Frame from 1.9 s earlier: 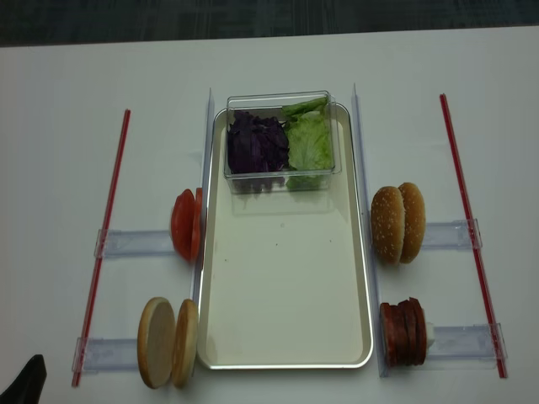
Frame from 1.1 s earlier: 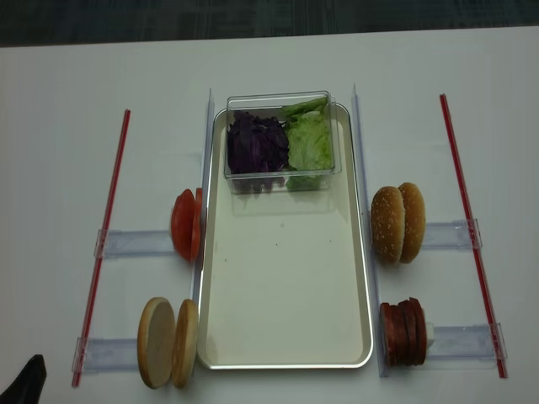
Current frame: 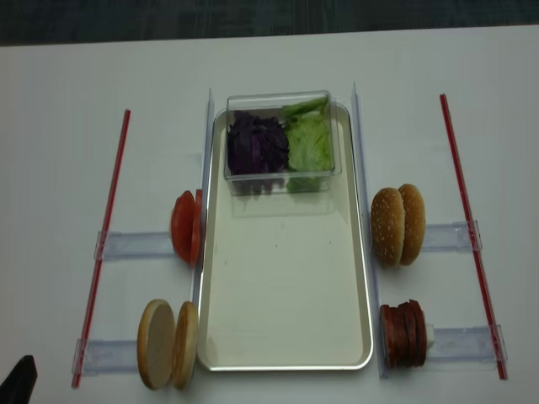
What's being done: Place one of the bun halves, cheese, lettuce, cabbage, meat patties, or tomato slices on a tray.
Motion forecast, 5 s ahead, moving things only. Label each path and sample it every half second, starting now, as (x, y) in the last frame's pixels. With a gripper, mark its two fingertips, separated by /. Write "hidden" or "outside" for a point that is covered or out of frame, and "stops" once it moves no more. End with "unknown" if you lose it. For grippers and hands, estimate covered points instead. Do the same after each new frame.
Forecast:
black robot gripper: (31, 357)/(26, 356) (51, 361)/(13, 342) (75, 365)/(14, 334) (107, 370)/(55, 340) (132, 352)/(88, 324) (159, 338)/(119, 314) (189, 338)/(147, 319) (211, 338)/(167, 326) (209, 338)/(166, 331) (206, 339)/(165, 335) (204, 341)/(167, 337)

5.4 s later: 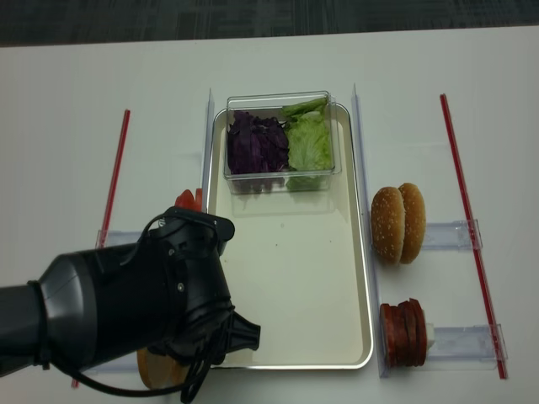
plain bun half: (184, 343) hidden hidden hidden hidden (203, 324) (226, 304) (250, 284) (277, 272) (288, 266) (283, 262)
black robot gripper: (202, 342)/(168, 338) (198, 342)/(173, 339) (195, 342)/(177, 340) (197, 335)/(182, 334) (202, 327)/(187, 326) (210, 316)/(195, 315) (231, 295)/(216, 294) (252, 273)/(238, 274) (272, 261)/(259, 266) (281, 254)/(268, 262) (277, 250)/(265, 259)

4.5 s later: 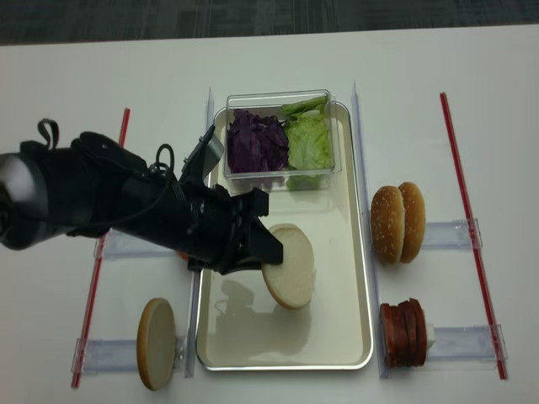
plain bun half: (288, 266) (283, 262) (279, 257) (286, 258) (287, 269) (281, 276) (276, 279) (273, 282) stops
black robot gripper: (281, 253)/(269, 262) (277, 250)/(264, 259) (274, 246)/(261, 255) (280, 247)/(268, 257) (282, 257)/(270, 266) (284, 261)/(263, 272) (288, 266)/(255, 279) (283, 271)/(248, 284) (276, 270)/(241, 282) (269, 271)/(234, 281) (256, 278)/(218, 282)

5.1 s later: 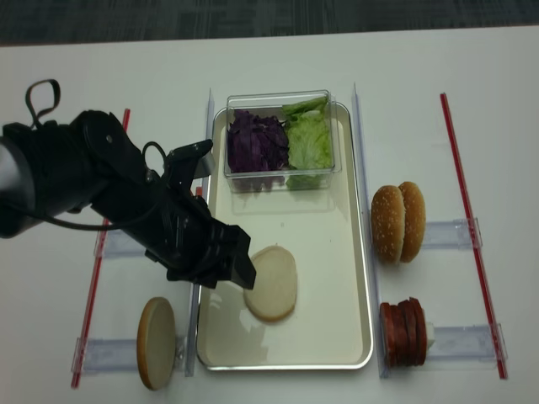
black robot gripper: (253, 279)/(216, 283) (222, 288)/(190, 287) (191, 297)/(164, 291) (165, 297)/(142, 291) (142, 284)/(120, 282) (108, 265)/(83, 270) (94, 303)/(64, 323) (86, 321)/(44, 355) (73, 336)/(17, 316) (61, 345)/(5, 326) (49, 349)/(44, 348)

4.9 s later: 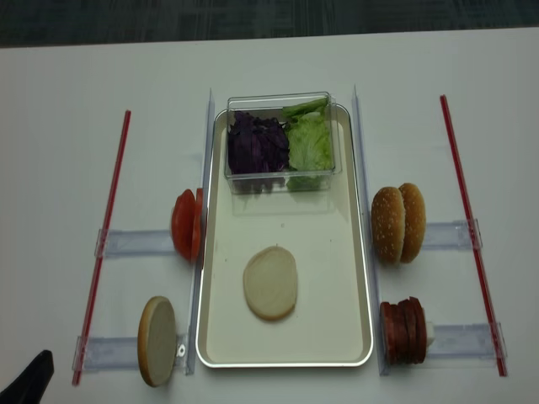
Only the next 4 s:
black robot gripper: (50, 352)/(45, 351) (49, 338)/(44, 336) (56, 360)/(0, 335) (62, 382)/(5, 349) (61, 384)/(5, 351) (57, 380)/(1, 352) (48, 369)/(33, 363) (46, 366)/(41, 365) (46, 366)/(41, 365)

